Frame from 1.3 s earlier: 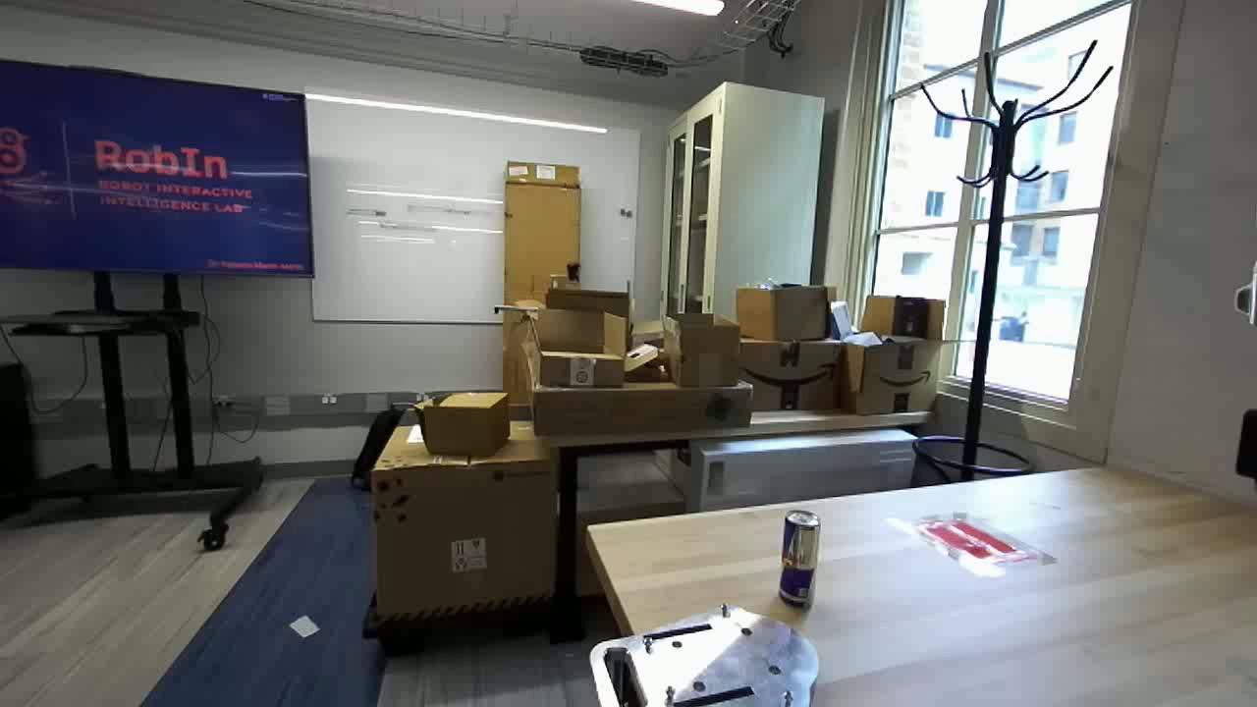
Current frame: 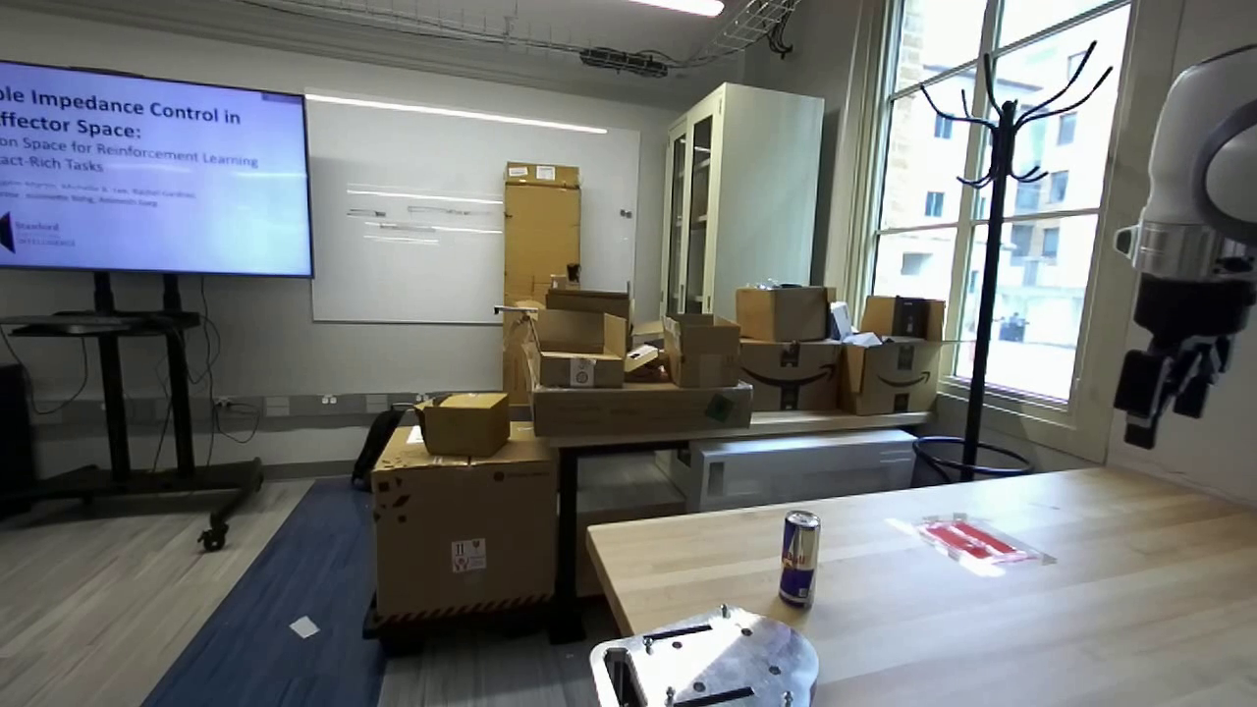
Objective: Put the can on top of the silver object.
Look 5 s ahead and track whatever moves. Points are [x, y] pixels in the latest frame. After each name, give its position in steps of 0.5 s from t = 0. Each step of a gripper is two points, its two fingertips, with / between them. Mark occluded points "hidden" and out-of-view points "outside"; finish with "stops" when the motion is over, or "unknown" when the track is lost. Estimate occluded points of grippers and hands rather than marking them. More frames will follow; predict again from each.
gripper: [1180, 413]/[1142, 443] [1055, 390]/[1034, 422] [948, 416]/[935, 448] [886, 436]/[871, 465] [848, 442]/[827, 466] [831, 473]/[810, 497] [823, 501]/[803, 525] [814, 504]/[794, 529] [811, 516]/[790, 541] [810, 529]/[793, 549] [805, 530]/[793, 545]

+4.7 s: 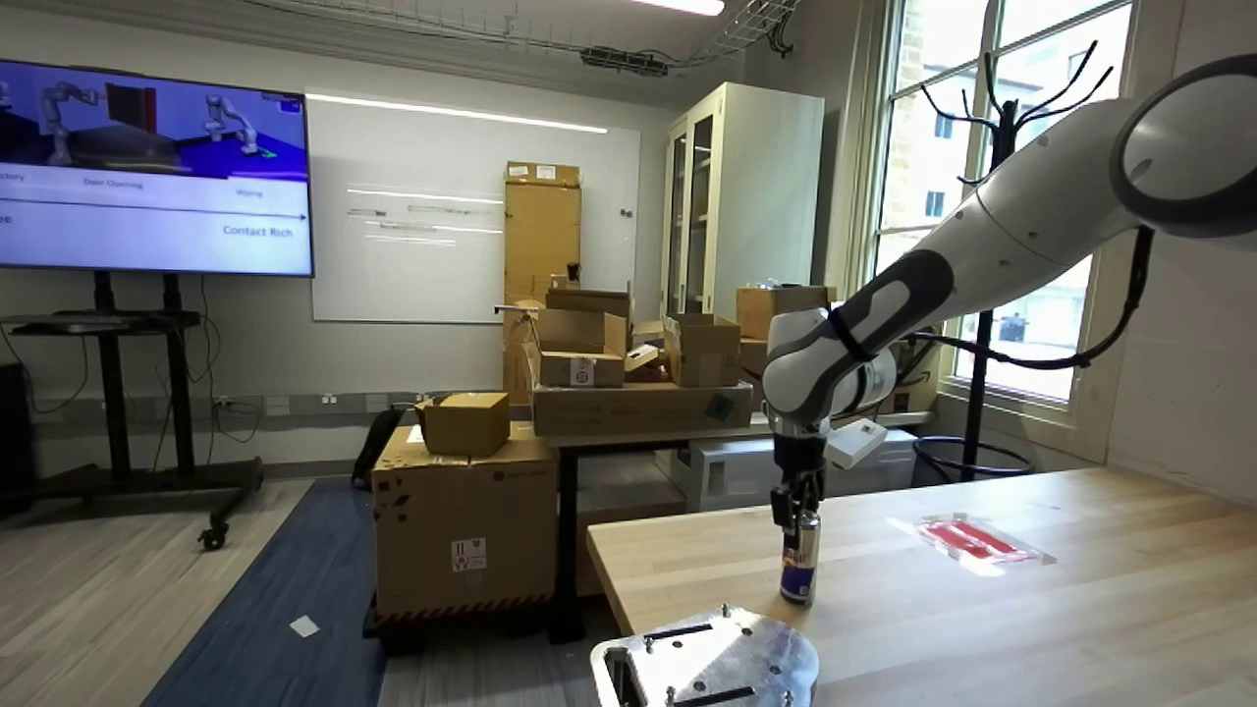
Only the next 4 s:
blue and silver can: [799, 556] [796, 542] [783, 518] [755, 536] [742, 567] [729, 598] [721, 617] stops
gripper: [807, 531]/[793, 547] [804, 520]/[791, 535] [794, 483]/[781, 497] [756, 510]/[747, 530] [728, 555]/[721, 580] [726, 579]/[721, 605] [723, 566]/[714, 601] [749, 513]/[742, 554] [868, 461]/[857, 494]

